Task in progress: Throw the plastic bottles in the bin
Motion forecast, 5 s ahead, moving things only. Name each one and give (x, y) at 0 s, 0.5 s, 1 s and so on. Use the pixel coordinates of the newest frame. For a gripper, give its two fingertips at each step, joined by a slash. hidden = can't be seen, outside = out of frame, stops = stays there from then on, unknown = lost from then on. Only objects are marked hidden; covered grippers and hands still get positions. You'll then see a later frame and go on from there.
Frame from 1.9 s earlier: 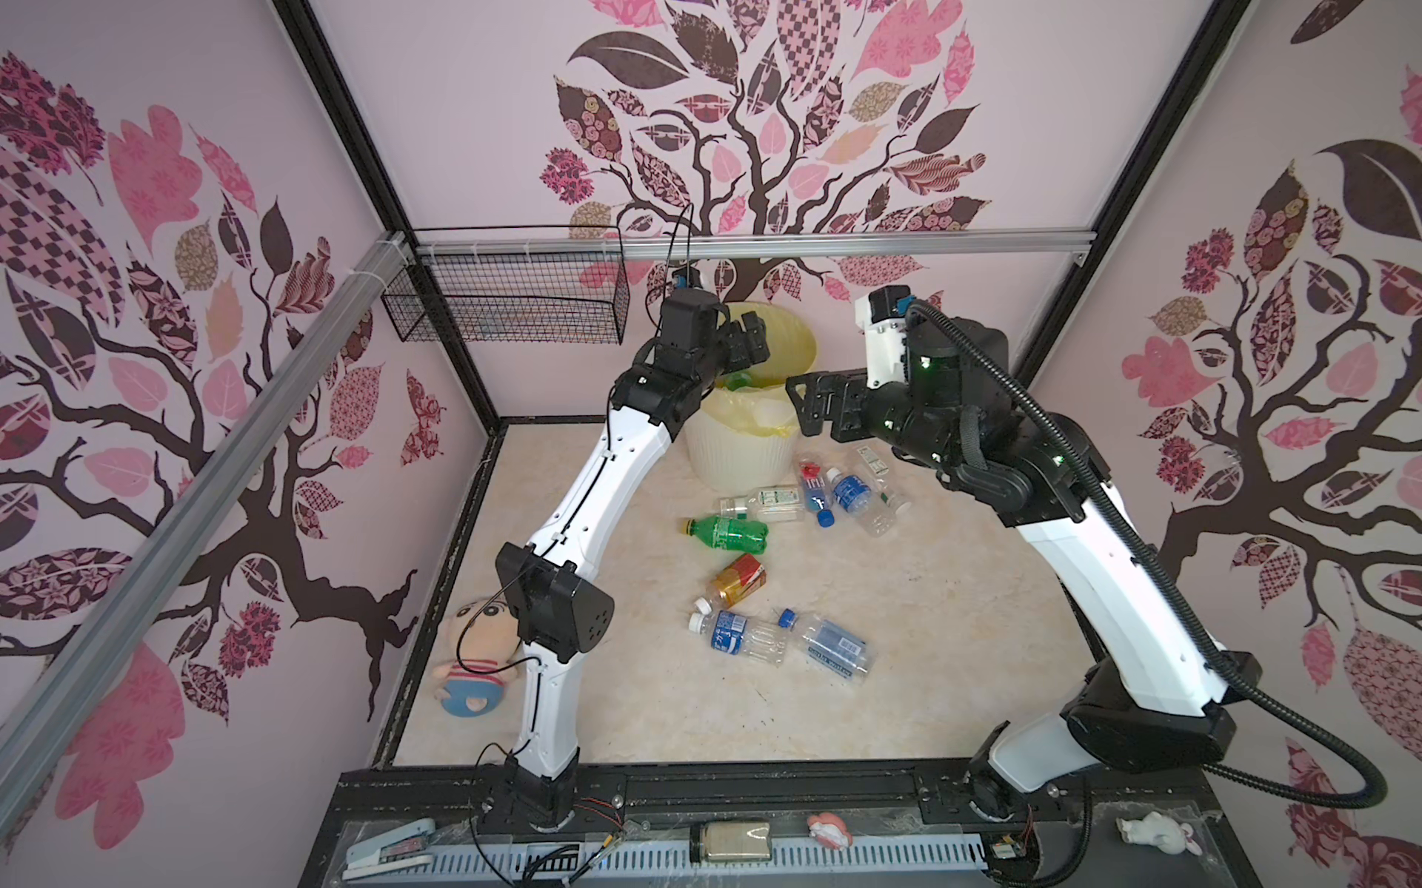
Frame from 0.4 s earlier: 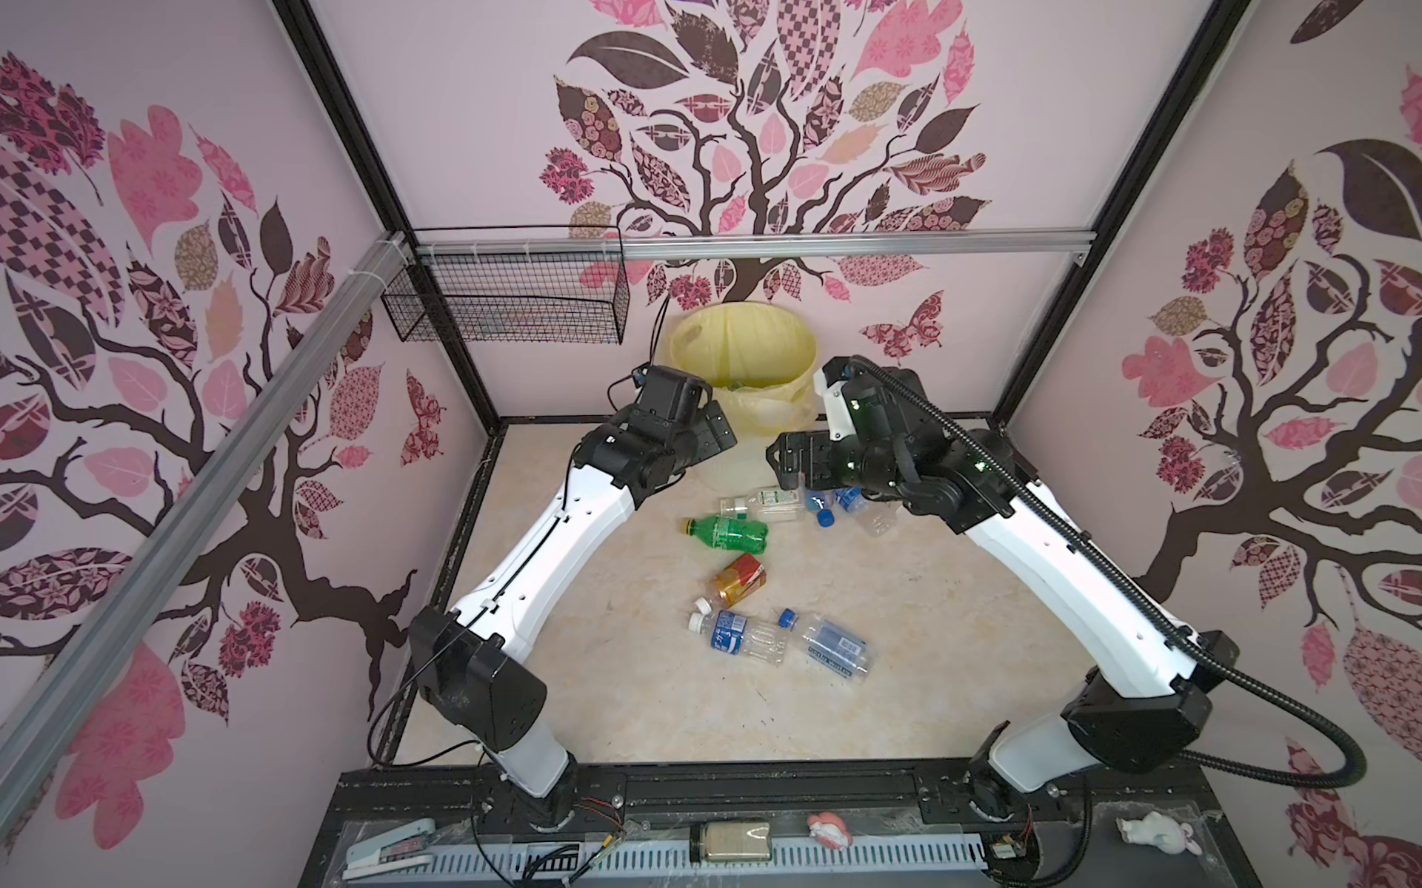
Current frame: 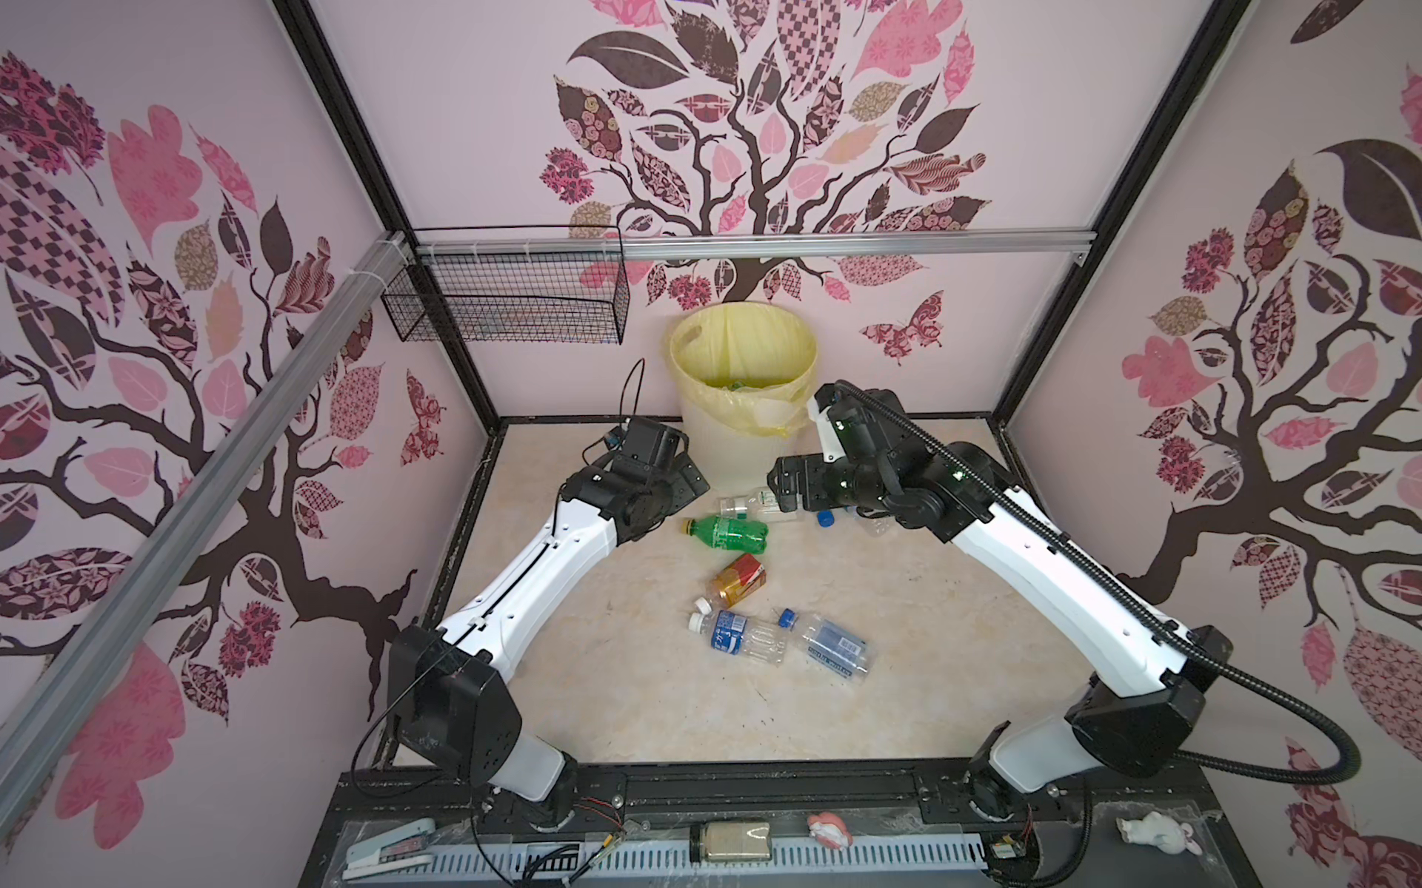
green soda bottle: (726, 533) (726, 533) (726, 533) (726, 533) (726, 535) (726, 538) (727, 529) (731, 505) (747, 498) (753, 494) (753, 488)
robot's left gripper: (650, 512)/(696, 479) (671, 546)/(703, 505) (679, 548)/(700, 510) (685, 535)/(700, 507) (688, 539)/(699, 518) (690, 535)/(697, 522) (691, 521)/(700, 508) (697, 479)/(709, 468) (719, 463)/(733, 454) (726, 458)/(739, 448) (700, 449)/(727, 423)
robot's right gripper: (769, 479)/(828, 472) (765, 508)/(823, 493) (758, 517)/(814, 499) (760, 527)/(816, 507) (761, 528)/(816, 509) (761, 527)/(817, 508) (768, 528)/(823, 511) (764, 520)/(816, 508) (743, 508)/(789, 497) (730, 502)/(764, 496) (734, 496)/(760, 492)

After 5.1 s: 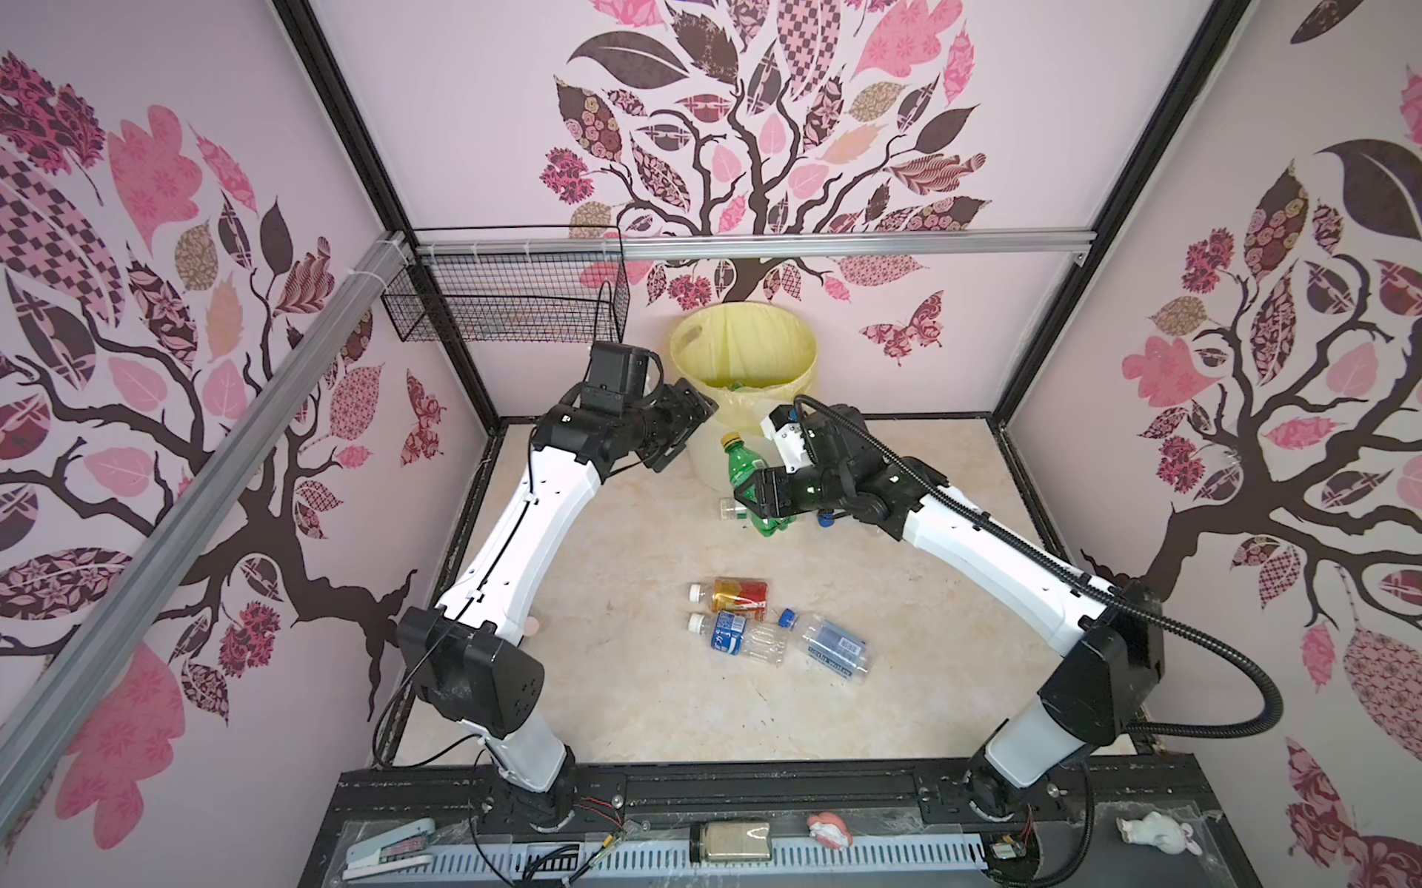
green soda bottle: (753, 486) (753, 384) (802, 268) (791, 255) (712, 369) stops
robot's left gripper: (684, 442)/(716, 406) (668, 414)/(704, 366) (677, 405)/(710, 352) (679, 400)/(710, 347) (670, 401)/(701, 348) (676, 405)/(710, 353) (679, 439)/(717, 392) (691, 479)/(730, 436) (697, 521)/(734, 478) (701, 535)/(737, 491) (708, 531)/(742, 488)
robot's right gripper: (736, 494)/(763, 489) (736, 391)/(767, 386) (771, 271)/(810, 269) (771, 234)/(816, 239) (733, 301)/(783, 307) (746, 287)/(799, 295) (766, 316)/(821, 323) (793, 402)/(850, 404) (818, 533)/(873, 526) (823, 618)/(876, 604) (821, 639)/(873, 625)

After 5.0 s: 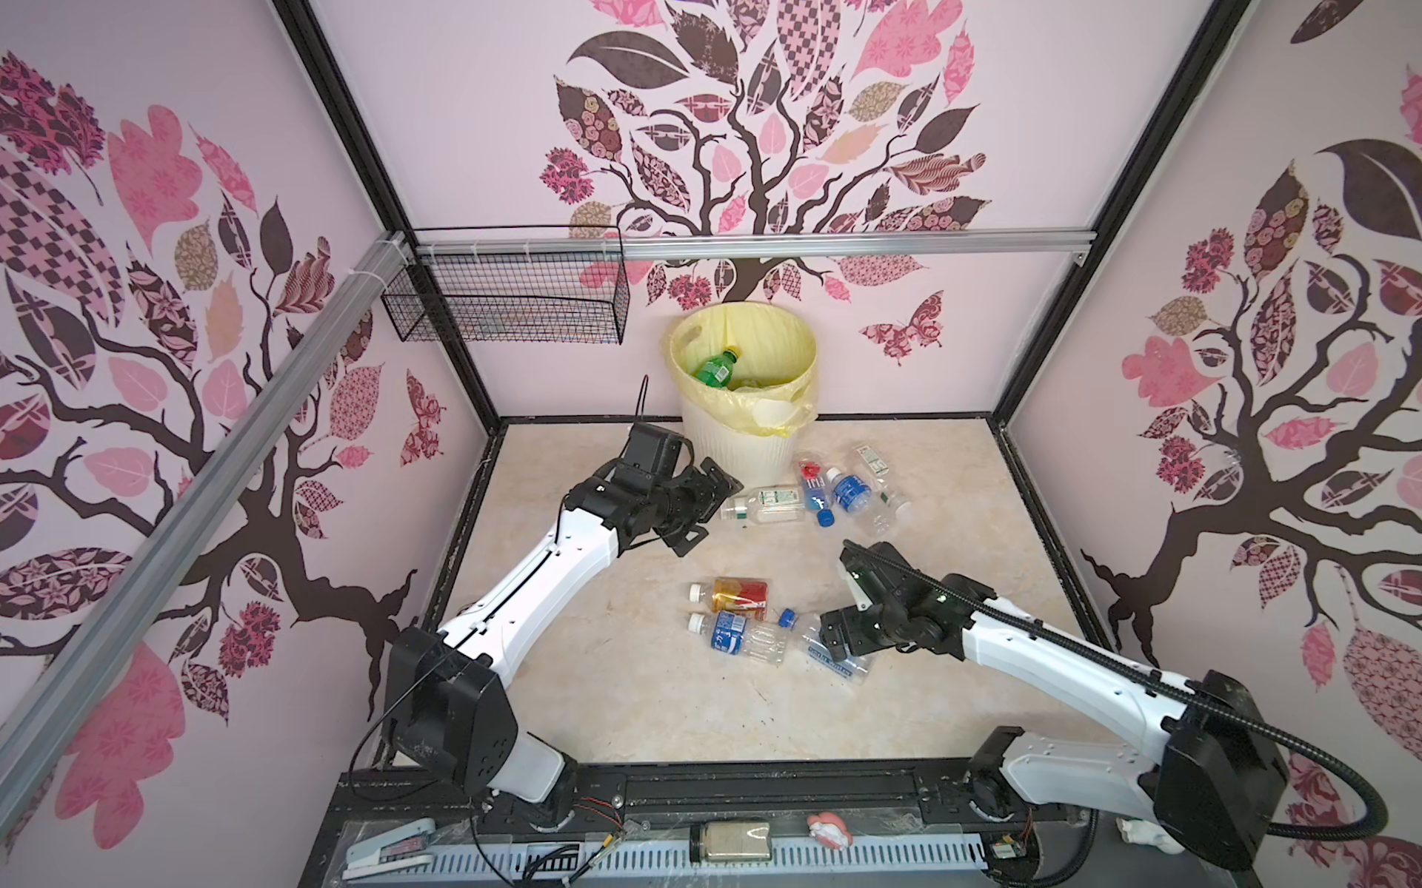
clear bottle with blue cap: (829, 644) (827, 644) (829, 635) (836, 587) (817, 525) (800, 466) (791, 454) (791, 446) (790, 442) (788, 439) (783, 432)
robot's left gripper: (708, 531)/(742, 488) (710, 529)/(744, 486) (711, 527)/(745, 484) (710, 529)/(744, 486) (719, 520)/(753, 476) (752, 474)/(783, 434) (770, 450)/(795, 421) (777, 440)/(798, 414) stops
robot's right gripper: (821, 640)/(873, 625) (820, 658)/(871, 642) (828, 667)/(871, 653) (835, 629)/(866, 623) (810, 559)/(840, 554) (791, 499)/(820, 495) (775, 490)/(803, 485) (777, 482)/(807, 477) (769, 476)/(800, 472) (768, 470)/(801, 469) (761, 463)/(802, 462)

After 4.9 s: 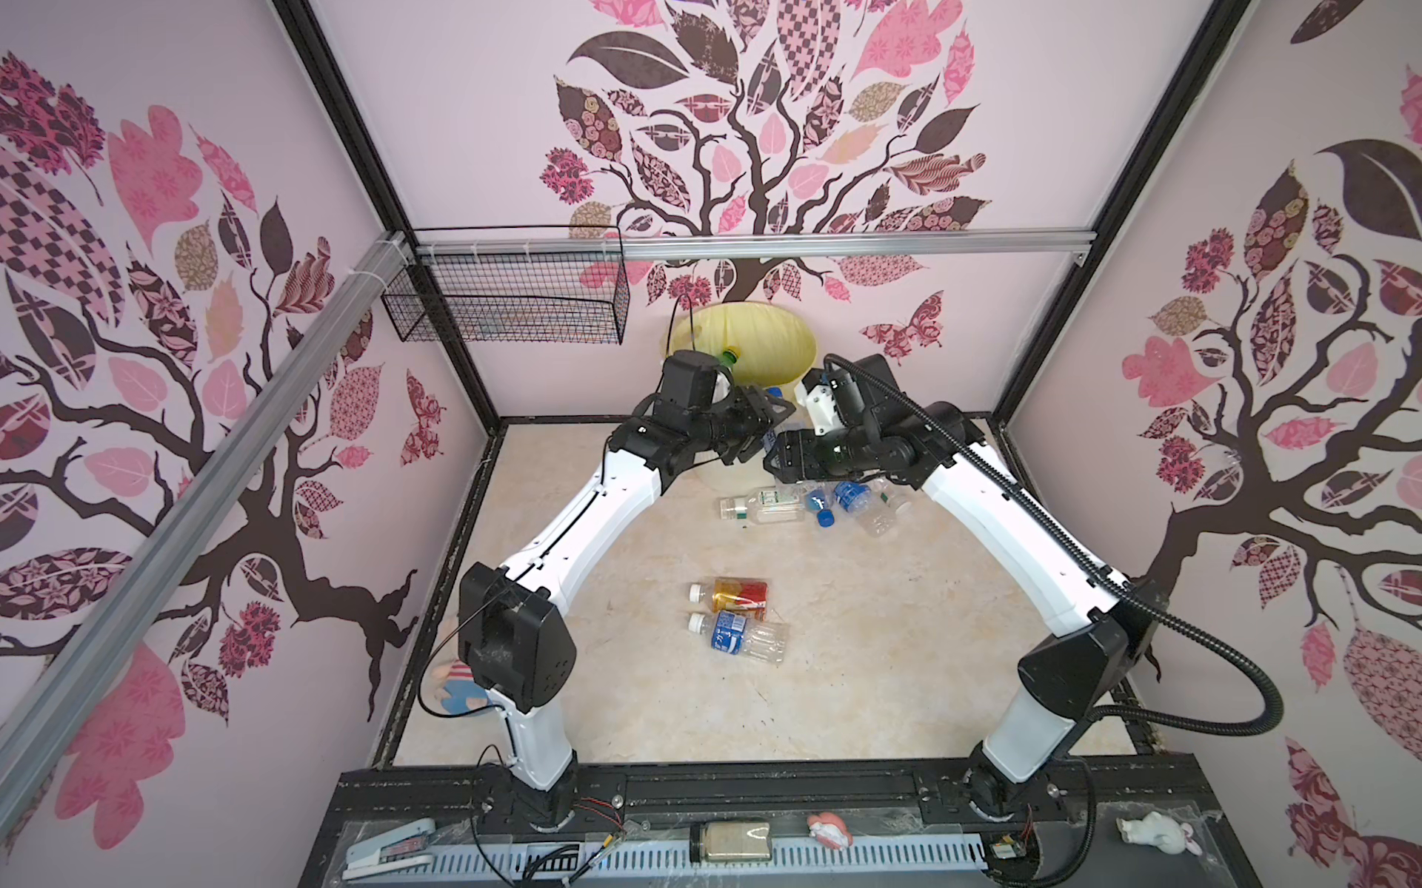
clear bottle with blue cap: (787, 437) (771, 408) (751, 350) (718, 278) (700, 244) (744, 371) (753, 380) stops
robot's left gripper: (775, 432)/(792, 410) (751, 424)/(767, 402) (733, 329)/(749, 307) (694, 260)/(717, 245) (673, 222)/(699, 208) (694, 307)/(738, 282) (693, 283)/(740, 259) (695, 328)/(747, 308) (677, 405)/(736, 391) (653, 519)/(707, 494) (671, 629)/(708, 582)
robot's right gripper: (763, 465)/(802, 464) (760, 463)/(810, 461) (775, 424)/(829, 419) (780, 408)/(837, 403) (782, 408)/(839, 402) (781, 408)/(838, 403) (779, 409)/(835, 404) (781, 421)/(838, 418) (793, 454)/(850, 453) (807, 512)/(864, 506) (789, 565)/(844, 544)

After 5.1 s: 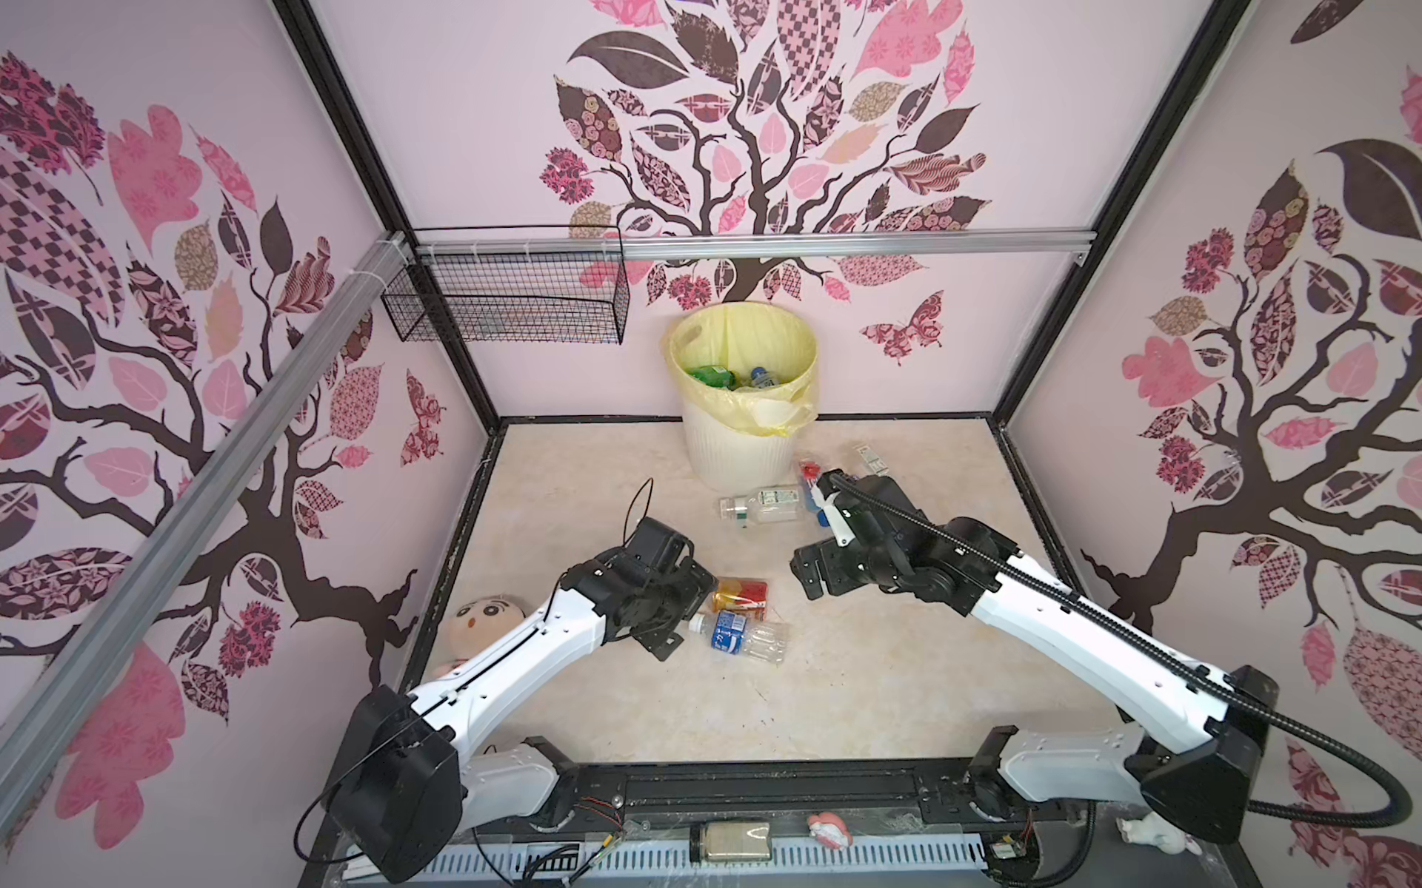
blue-label bottle with white cap: (742, 635) (742, 635) (742, 635) (737, 642) (728, 647) (728, 617) (747, 540) (758, 488) (758, 464) (758, 441) (763, 360)
robot's left gripper: (683, 639)/(718, 590) (713, 650)/(745, 601) (726, 657)/(754, 618) (724, 660)/(747, 627) (716, 662)/(736, 634) (716, 621)/(740, 598) (726, 529)/(751, 509) (756, 488)/(781, 467) (749, 472)/(771, 449) (713, 455)/(747, 409) (689, 395)/(727, 347)
robot's right gripper: (792, 568)/(846, 547) (795, 565)/(850, 547) (798, 570)/(853, 551) (802, 574)/(856, 553) (803, 575)/(856, 552) (798, 575)/(850, 552) (787, 561)/(836, 541) (771, 516)/(819, 506) (754, 490)/(788, 485) (754, 475)/(782, 471) (756, 389)/(787, 386)

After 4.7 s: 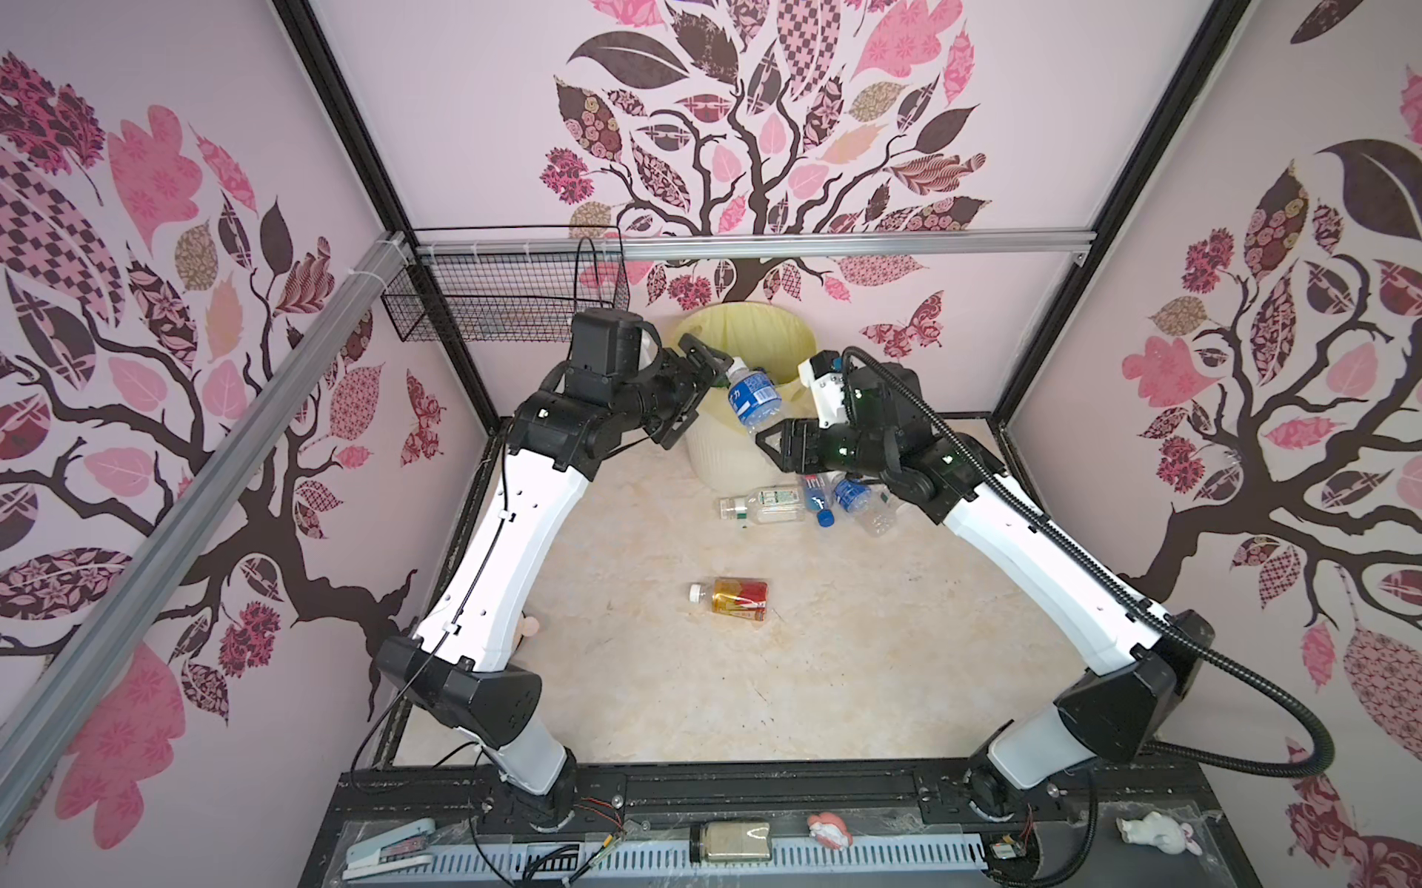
blue-label bottle with white cap: (758, 406) (768, 319) (782, 232) (757, 355) (748, 370) stops
robot's left gripper: (697, 411)/(731, 361) (686, 392)/(726, 346) (680, 354)/(724, 314) (676, 335)/(724, 300) (671, 357)/(719, 324) (657, 390)/(703, 352) (659, 464)/(702, 423) (655, 525)/(699, 484) (651, 559)/(696, 523) (639, 571)/(690, 549) (612, 565)/(669, 553)
robot's right gripper: (757, 438)/(787, 436) (754, 349)/(788, 345) (765, 276)/(804, 270) (732, 276)/(784, 272) (736, 310)/(791, 309) (755, 305)/(812, 305) (780, 397)/(837, 394) (763, 549)/(813, 532) (740, 591)/(785, 567) (737, 617)/(777, 585) (734, 617)/(767, 584)

